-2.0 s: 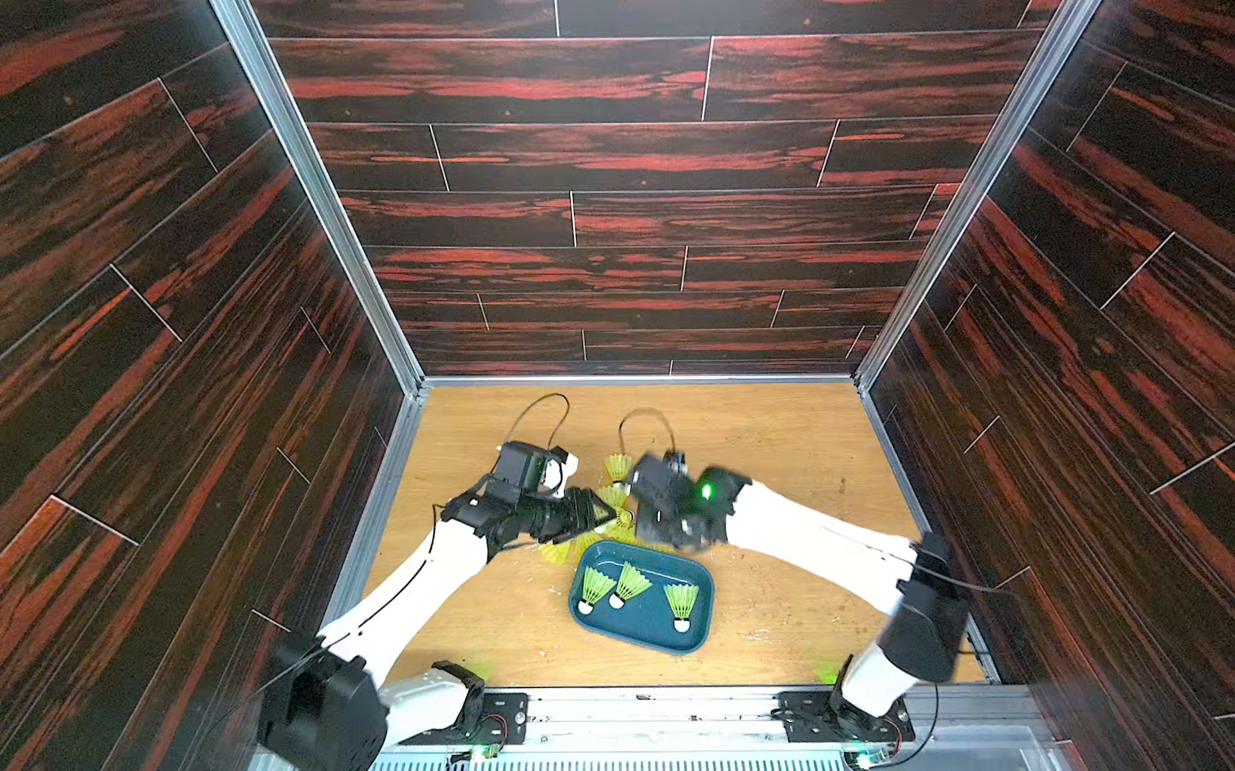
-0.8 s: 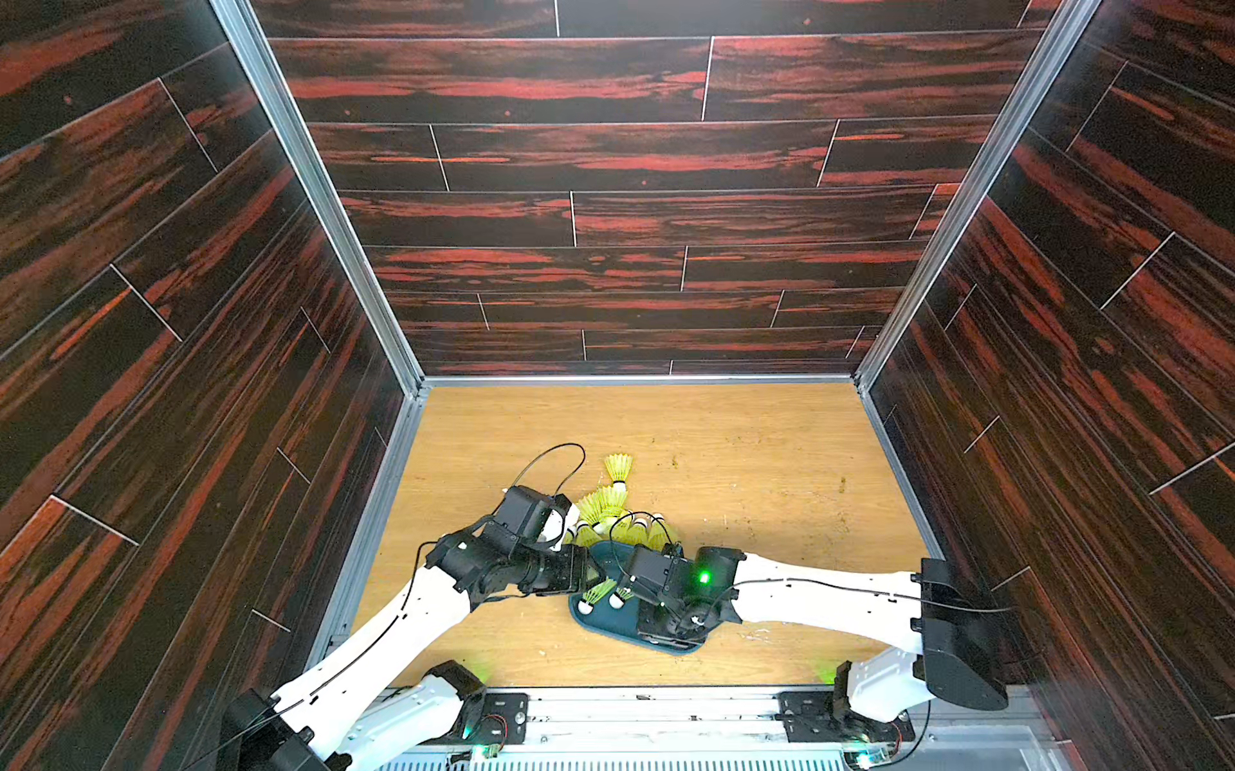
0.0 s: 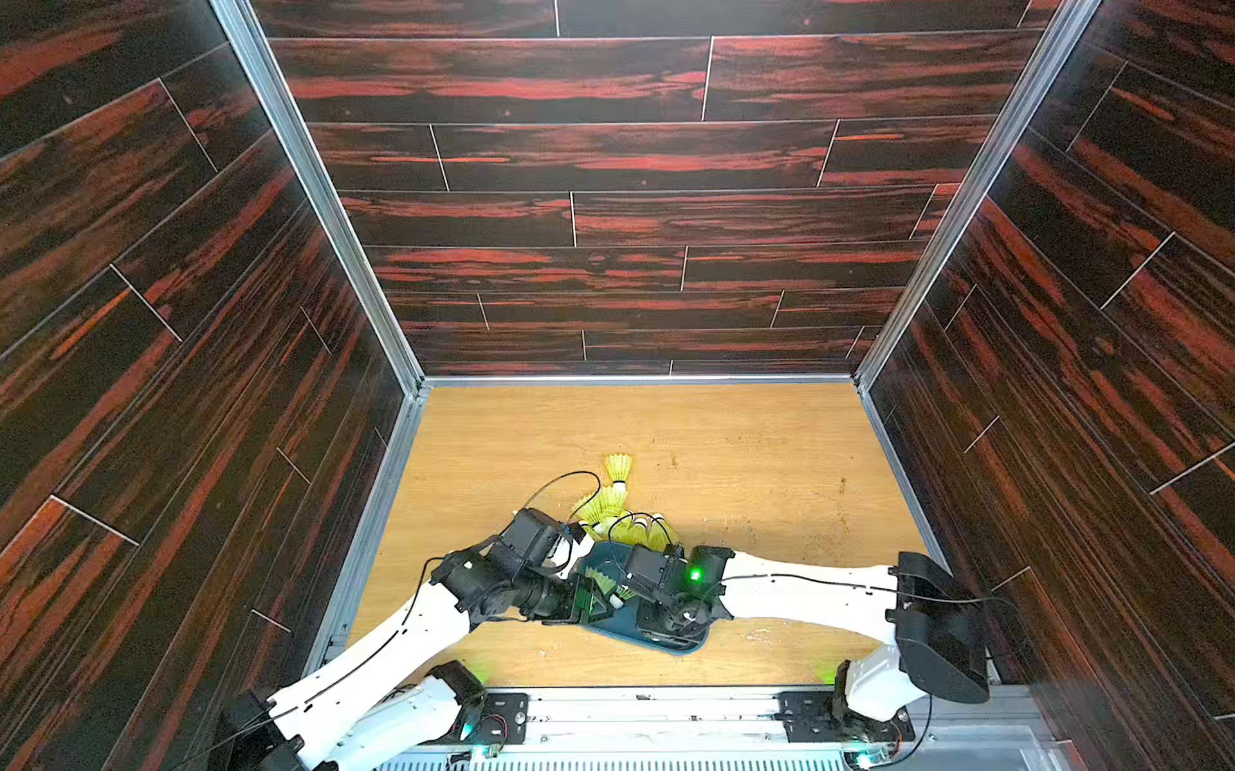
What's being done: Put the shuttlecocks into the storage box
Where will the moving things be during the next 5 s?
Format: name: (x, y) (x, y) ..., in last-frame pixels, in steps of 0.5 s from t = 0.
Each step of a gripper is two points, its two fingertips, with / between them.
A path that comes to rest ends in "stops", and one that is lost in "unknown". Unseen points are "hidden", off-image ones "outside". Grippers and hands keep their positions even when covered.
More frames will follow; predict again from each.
teal storage box: (641, 596) (641, 596) (641, 596) (641, 596) (641, 596) (641, 596) (642, 596) (640, 584) (634, 557) (628, 529) (635, 535)
yellow shuttlecock: (594, 588) (594, 588) (594, 588) (594, 588) (594, 588) (594, 588) (596, 589) (594, 583) (589, 557) (584, 531) (591, 540)
yellow shuttlecock: (627, 584) (627, 584) (627, 584) (627, 584) (627, 584) (627, 584) (629, 584) (626, 575) (617, 549) (612, 521) (618, 529)
yellow shuttlecock: hidden hidden hidden hidden hidden (673, 599) (676, 599) (672, 588) (663, 558) (657, 529) (664, 533)
yellow shuttlecock: hidden hidden hidden (648, 617) (648, 617) (648, 617) (651, 615) (649, 603) (640, 574) (636, 545) (643, 552)
yellow shuttlecock: hidden hidden hidden hidden hidden (585, 532) (585, 532) (583, 528) (575, 517) hidden (569, 501)
yellow shuttlecock: (612, 501) (612, 501) (612, 501) (612, 501) (612, 501) (612, 501) (612, 501) (612, 500) (611, 493) (608, 474) (606, 474)
yellow shuttlecock: (590, 509) (590, 509) (590, 509) (590, 509) (590, 509) (590, 509) (590, 509) (590, 508) (588, 498) (583, 478) (583, 480)
yellow shuttlecock: (635, 532) (635, 532) (635, 532) (635, 532) (635, 532) (635, 532) (635, 532) (635, 526) (635, 505) (637, 482) (638, 485)
robot's left gripper: (589, 613)/(612, 613) (590, 613)/(613, 612) (590, 612)/(613, 611) (579, 605)/(604, 604) (563, 583)/(587, 580) (567, 583)/(591, 578) (570, 577)/(594, 573) (569, 576)/(592, 571) (567, 571)/(590, 566) stops
robot's right gripper: (648, 629)/(662, 632) (650, 630)/(664, 633) (644, 629)/(666, 634) (642, 618)/(666, 623) (666, 601)/(690, 607) (698, 602)/(717, 607) (709, 597)/(719, 598) (705, 579)/(712, 579) (696, 548)/(700, 548) (685, 513)/(689, 513) (690, 517)/(694, 517)

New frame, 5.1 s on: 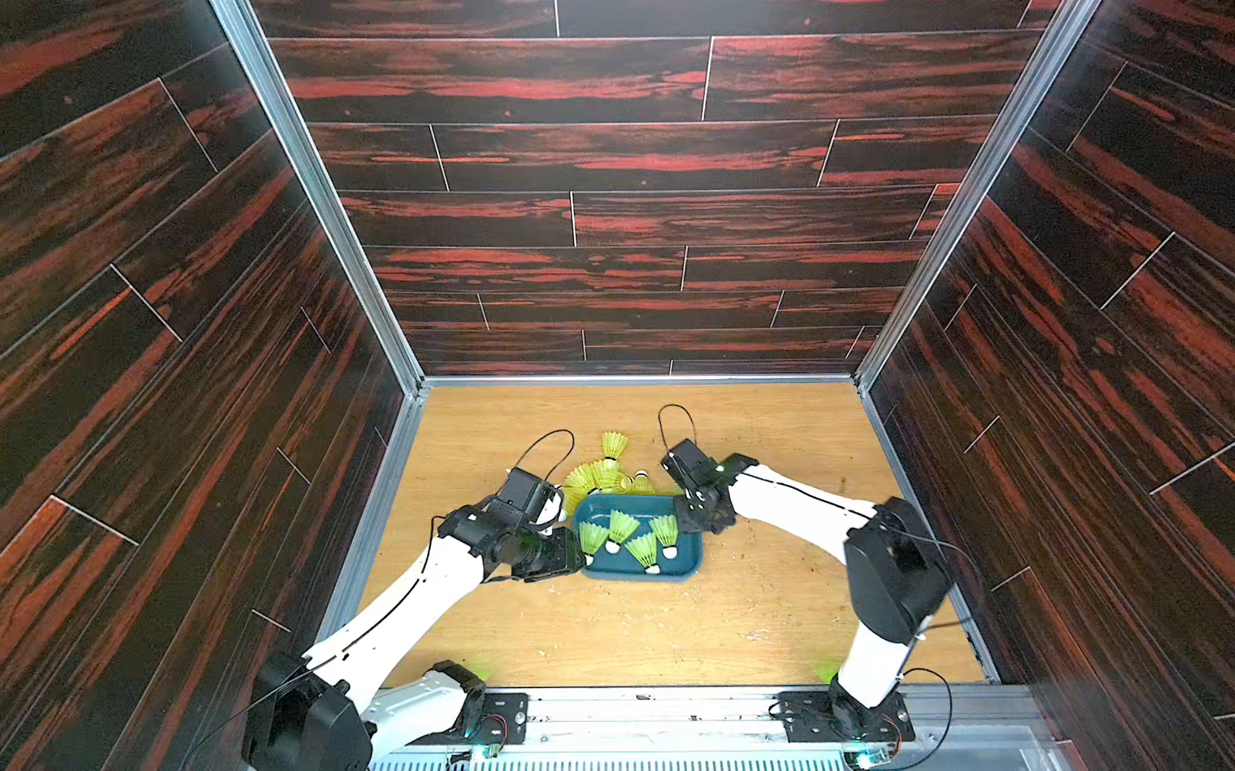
teal storage box: (637, 536) (648, 557) stops
yellow shuttlecock: (592, 542) (602, 563) stops
yellow shuttlecock: (619, 530) (630, 550) stops
yellow shuttlecock: (666, 534) (679, 555) stops
yellow shuttlecock: (645, 553) (655, 573) stops
robot's left gripper: (561, 568)/(585, 563) (561, 562)/(584, 557) (560, 545)/(584, 536) (546, 520)/(569, 505) (553, 515)/(563, 497) (547, 521)/(551, 504) (553, 526)/(557, 507) (559, 524)/(564, 502) (563, 523)/(568, 505) (561, 522)/(565, 510) (550, 535)/(557, 523)
robot's right gripper: (694, 522)/(698, 521) (709, 546)/(713, 545) (704, 550)/(721, 548) (681, 511)/(717, 507) (618, 467)/(656, 463) (609, 465)/(644, 461) (611, 464)/(646, 460) (613, 470)/(647, 467) (619, 478)/(654, 475) (605, 479)/(634, 477) (604, 482)/(630, 482)

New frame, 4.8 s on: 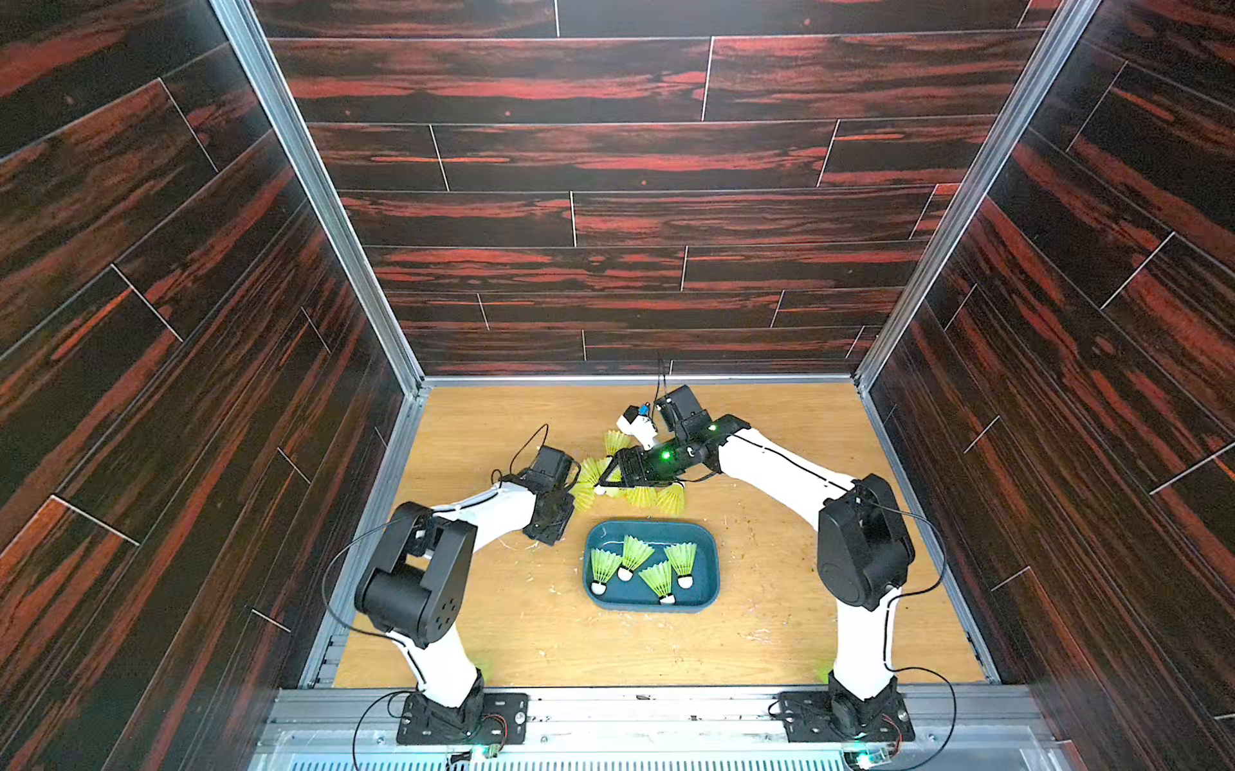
yellow shuttlecock: (575, 501) hidden hidden hidden hidden hidden hidden hidden hidden (623, 578) (623, 578)
robot's left gripper: (557, 528)/(562, 517) (548, 534)/(557, 524) (571, 541)/(584, 536) (606, 575)/(620, 574) (620, 589)/(634, 590) (620, 587)/(634, 588) (613, 592)/(632, 594) (611, 592)/(631, 594) (607, 581)/(632, 583) (589, 527)/(618, 523) (562, 517)/(589, 508)
robot's right gripper: (601, 481)/(627, 481) (612, 477)/(639, 475) (641, 506)/(669, 501) (668, 571)/(694, 563) (667, 575)/(693, 570) (665, 576)/(692, 571) (662, 571)/(690, 566) (660, 567)/(689, 563) (667, 544)/(696, 540) (685, 498)/(713, 496) (691, 480)/(720, 477)

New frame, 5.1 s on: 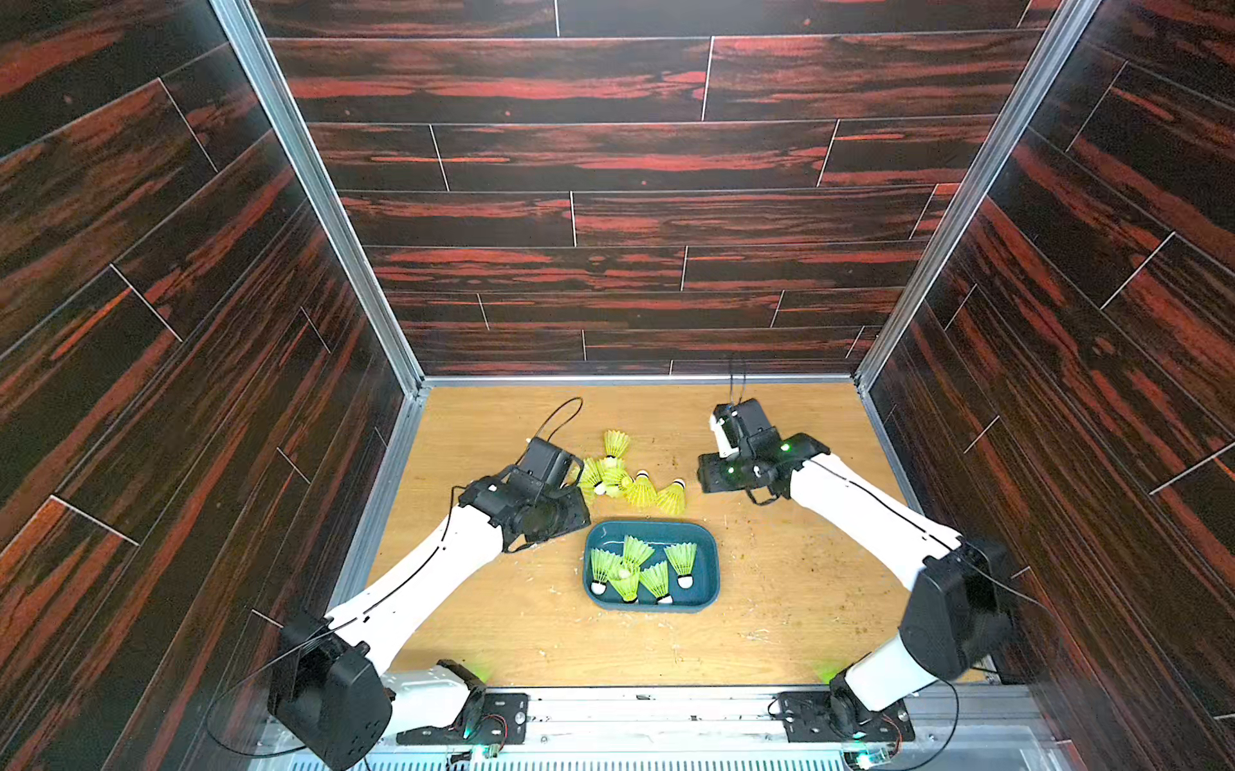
yellow shuttlecock: (670, 497) (670, 497) (670, 497) (670, 497) (670, 497) (670, 497) (671, 499) (684, 499) (712, 489) hidden hidden
robot's left gripper: (561, 522)/(587, 513) (571, 523)/(595, 512) (574, 522)/(597, 511) (560, 513)/(582, 500) (556, 506)/(579, 492) (559, 506)/(581, 492) (579, 496)/(599, 482) (630, 475)/(646, 459) (645, 474)/(661, 459) stops
robot's right gripper: (698, 476)/(727, 473) (698, 481)/(725, 476) (690, 494)/(724, 486) (672, 472)/(703, 465) (669, 469)/(694, 466) (670, 477)/(693, 485) (670, 480)/(687, 492) (676, 488)/(686, 495) (719, 472)/(731, 472) (703, 485)/(726, 476) (709, 499)/(745, 486)

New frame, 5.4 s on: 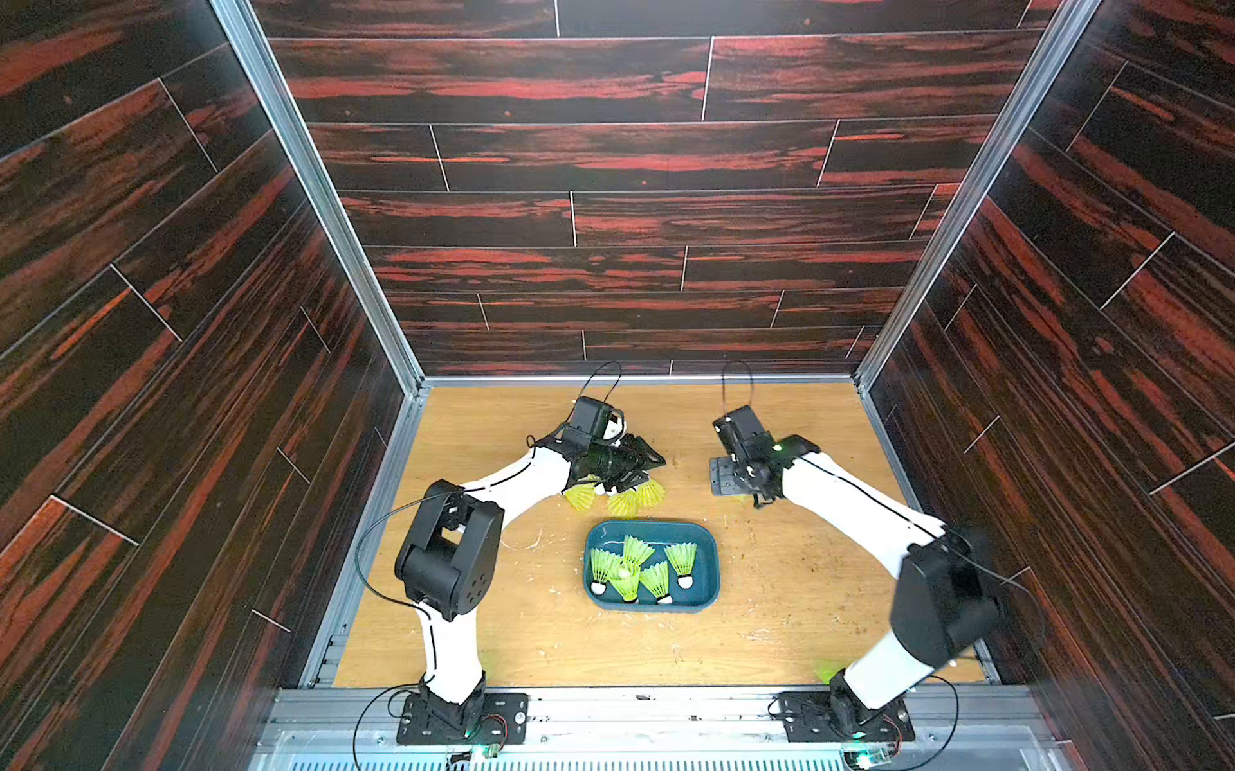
yellow shuttlecock: hidden hidden hidden hidden hidden hidden hidden hidden (679, 532) (675, 563) (671, 571)
robot's left gripper: (650, 477)/(666, 462) (643, 478)/(662, 466) (643, 452)/(658, 439) (650, 448)/(664, 433) (650, 448)/(664, 433) (651, 449)/(665, 434) (653, 457)/(666, 442) (640, 472)/(656, 459) (632, 514)/(652, 506) (622, 553)/(644, 548) (623, 561)/(645, 557)
robot's right gripper: (720, 478)/(762, 475) (697, 473)/(725, 496) (702, 471)/(722, 488) (710, 473)/(724, 483) (710, 469)/(731, 481) (714, 466)/(729, 475) (717, 470)/(726, 475) (703, 473)/(715, 476) (676, 559)/(688, 556) (677, 589)/(689, 586) (676, 592)/(688, 589)

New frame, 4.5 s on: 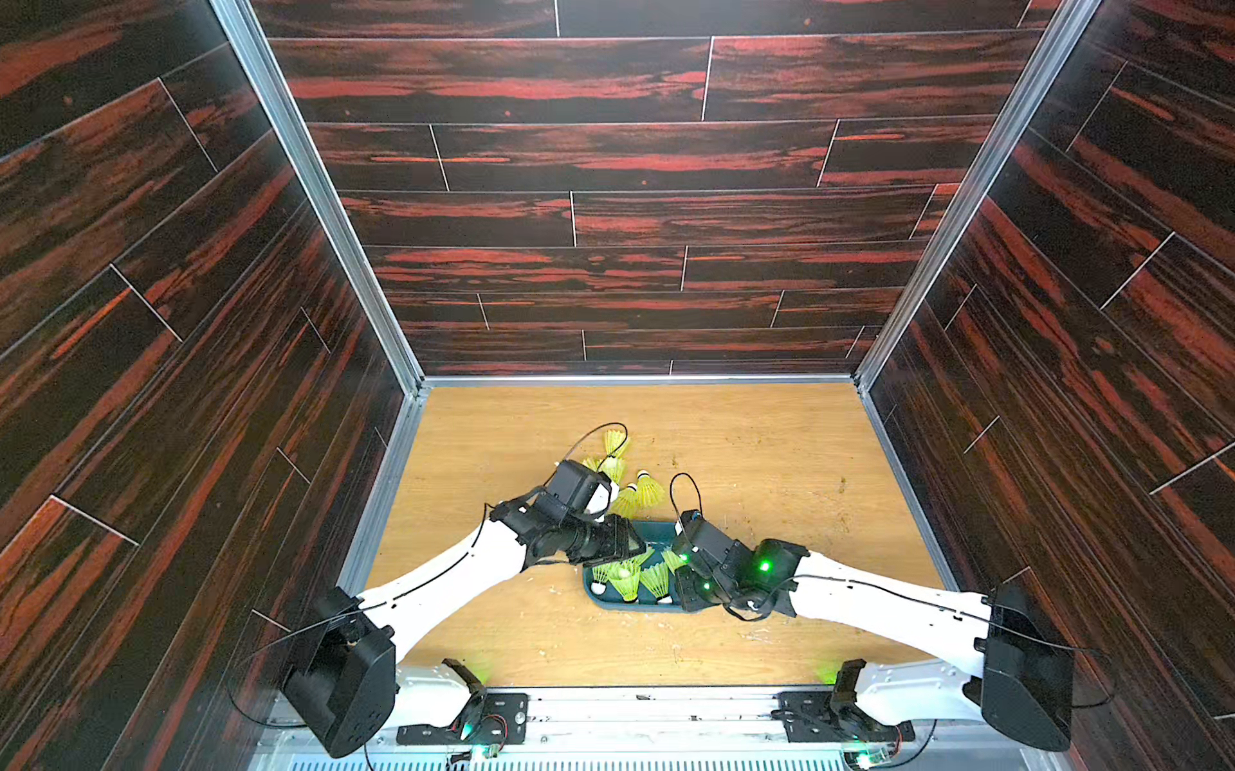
robot's left gripper: (622, 553)/(644, 548) (623, 561)/(645, 557) (623, 574)/(644, 571) (623, 580)/(644, 577) (623, 580)/(645, 577) (624, 576)/(645, 572) (594, 506)/(614, 496) (541, 496)/(567, 495) (537, 492)/(557, 508) (547, 493)/(559, 514) (560, 485)/(569, 501)
robot's right gripper: (677, 589)/(689, 586) (676, 592)/(688, 589) (676, 593)/(689, 590) (672, 597)/(691, 592) (666, 593)/(692, 587) (662, 568)/(693, 561) (686, 492)/(715, 491) (655, 495)/(690, 492) (628, 483)/(671, 479) (639, 475)/(679, 475) (644, 478)/(684, 479)

